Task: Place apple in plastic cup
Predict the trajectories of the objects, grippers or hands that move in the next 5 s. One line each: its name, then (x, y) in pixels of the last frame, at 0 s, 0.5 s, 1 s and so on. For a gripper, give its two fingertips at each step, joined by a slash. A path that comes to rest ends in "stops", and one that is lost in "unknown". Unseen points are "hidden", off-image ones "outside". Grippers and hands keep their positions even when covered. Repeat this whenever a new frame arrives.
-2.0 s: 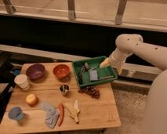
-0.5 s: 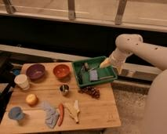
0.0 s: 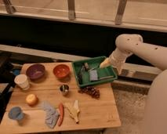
robot's right gripper: (103, 67)/(120, 73) (99, 68)/(116, 72) (80, 75)/(97, 74) (78, 76)/(95, 75) (72, 75)/(89, 73) (52, 76)/(69, 71) (40, 80)/(59, 73) (37, 82)/(55, 74) (31, 87)/(48, 79) (31, 88)/(48, 80) (27, 91)/(45, 84)

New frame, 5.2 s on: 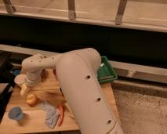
yellow-red apple: (32, 100) (31, 99) (31, 99) (31, 99) (29, 93) (26, 94) (20, 97) (15, 104) (12, 110) (13, 111) (13, 111)
robot's right gripper: (26, 93)/(43, 86) (22, 98)/(40, 91) (22, 101)/(39, 94) (29, 99)/(36, 96) (32, 93)/(33, 92) (28, 93)/(29, 92) (24, 94)/(25, 94) (13, 104)/(14, 103) (12, 109)/(14, 107) (7, 114)/(20, 105) (6, 116)/(22, 104)

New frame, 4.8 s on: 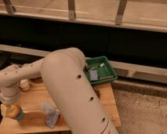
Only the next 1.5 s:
robot's right gripper: (5, 116)/(22, 104) (6, 115)/(22, 103) (6, 112)/(22, 99) (18, 96)/(33, 87)

